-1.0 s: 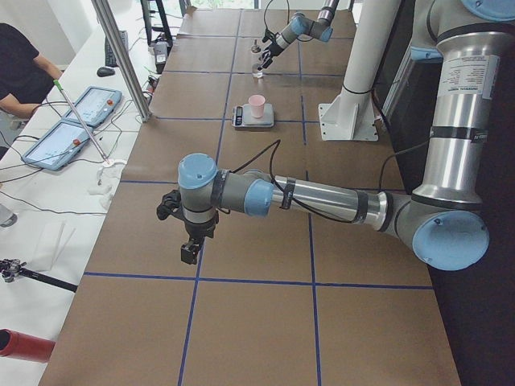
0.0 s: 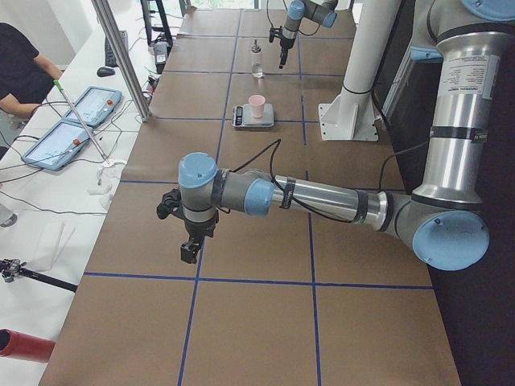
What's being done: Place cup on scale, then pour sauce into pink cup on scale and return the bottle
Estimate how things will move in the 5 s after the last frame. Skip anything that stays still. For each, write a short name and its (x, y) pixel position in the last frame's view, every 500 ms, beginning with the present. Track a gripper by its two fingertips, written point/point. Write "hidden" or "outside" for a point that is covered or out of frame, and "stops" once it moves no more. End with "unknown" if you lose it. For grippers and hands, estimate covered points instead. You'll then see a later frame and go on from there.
robot's left gripper: (193, 261)/(210, 237) (192, 258)/(209, 235) (192, 256)/(209, 233) (191, 254)/(208, 231) (191, 252)/(208, 229) (199, 263)/(215, 239) (228, 291)/(242, 264) (233, 293)/(246, 265) (231, 290)/(244, 262) (230, 289)/(241, 261) (224, 286)/(233, 257)
robot's right gripper: (282, 68)/(282, 58) (292, 57)/(293, 48) (289, 38)/(292, 32) (275, 22)/(276, 17) (264, 13)/(263, 8) (266, 7)/(262, 2) stops

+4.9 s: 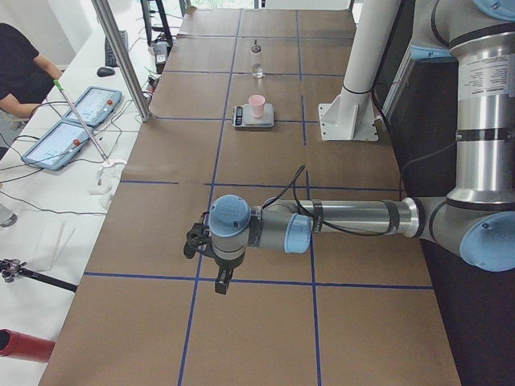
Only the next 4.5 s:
robot's left gripper: (224, 287)/(234, 258) (219, 283)/(229, 255) (218, 282)/(228, 253) stops

